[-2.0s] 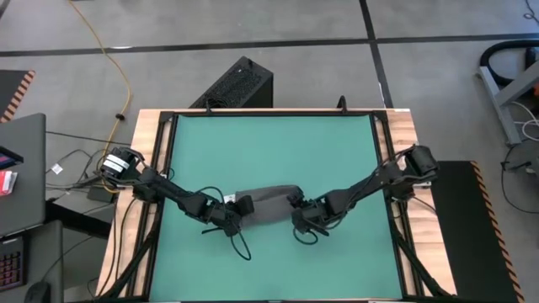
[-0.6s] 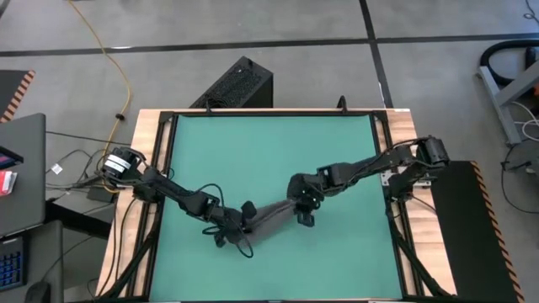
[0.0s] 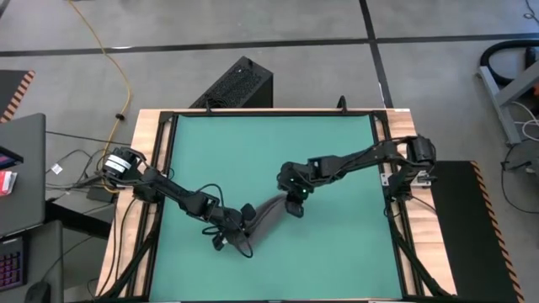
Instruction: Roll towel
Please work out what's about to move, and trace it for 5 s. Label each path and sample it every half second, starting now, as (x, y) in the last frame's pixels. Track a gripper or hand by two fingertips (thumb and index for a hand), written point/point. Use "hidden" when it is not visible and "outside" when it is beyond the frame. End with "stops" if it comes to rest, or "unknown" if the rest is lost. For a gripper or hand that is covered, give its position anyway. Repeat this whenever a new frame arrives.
gray towel: (259, 221) (254, 222) (252, 223) (252, 223) (250, 223) (249, 223) (249, 222) (253, 224) (253, 223) (252, 219) (249, 214)
robot's left gripper: (243, 238)/(243, 238) (242, 241)/(242, 241) (243, 242)/(243, 242) (246, 241)/(246, 241) (241, 244)/(241, 244) (251, 234)/(251, 234) (246, 233)/(246, 233) (240, 236)/(240, 236) (238, 235)/(238, 235) (238, 235)/(238, 235) (233, 220)/(233, 220)
robot's right gripper: (283, 205)/(283, 205) (271, 204)/(271, 203) (262, 201)/(262, 200) (264, 201)/(264, 201) (264, 201)/(265, 201) (264, 201)/(265, 201) (265, 202)/(265, 201) (282, 192)/(283, 189) (264, 206)/(264, 205) (260, 208)/(260, 208) (271, 206)/(271, 206)

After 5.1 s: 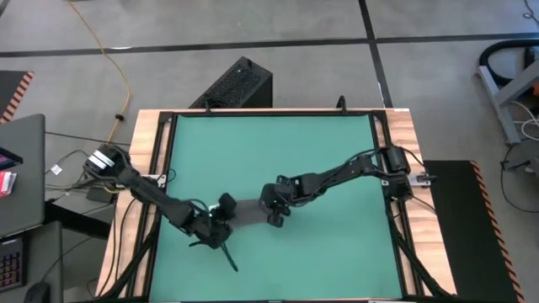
gray towel: (248, 213) (245, 212) (245, 212) (248, 212) (256, 212) (261, 214) (265, 213) stops
robot's left gripper: (234, 216)/(234, 216) (236, 211)/(236, 211) (239, 212)/(239, 212) (238, 208)/(238, 208) (242, 211)/(242, 211) (245, 212)/(245, 212) (253, 210)/(253, 210) (255, 210)/(255, 210) (255, 210)/(255, 210) (252, 212)/(252, 212) (216, 190)/(216, 190)
robot's right gripper: (273, 205)/(273, 205) (275, 213)/(275, 213) (274, 213)/(274, 213) (275, 212)/(275, 212) (281, 207)/(281, 207) (275, 209)/(276, 202) (268, 211)/(268, 206) (269, 213)/(270, 208) (269, 213)/(270, 209) (271, 206)/(272, 200) (324, 186)/(323, 179)

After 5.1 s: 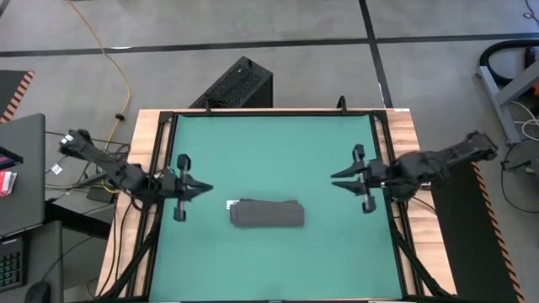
robot's left gripper: (213, 188)/(213, 188) (197, 188)/(197, 188) (203, 196)/(203, 196) (205, 202)/(205, 202) (205, 205)/(205, 205) (203, 211)/(203, 211) stops
robot's right gripper: (328, 184)/(327, 177) (342, 176)/(342, 170) (342, 173)/(342, 168) (339, 179)/(339, 174) stops

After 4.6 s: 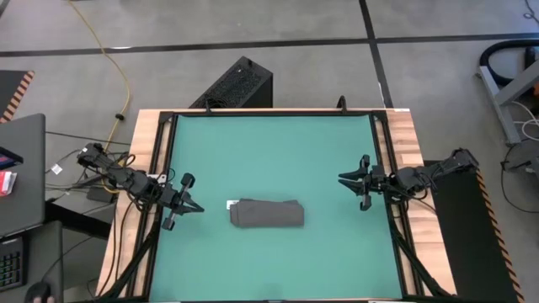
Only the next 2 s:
human hand: (24, 301)/(38, 298) (25, 299)/(42, 292) (26, 296)/(45, 288) stops

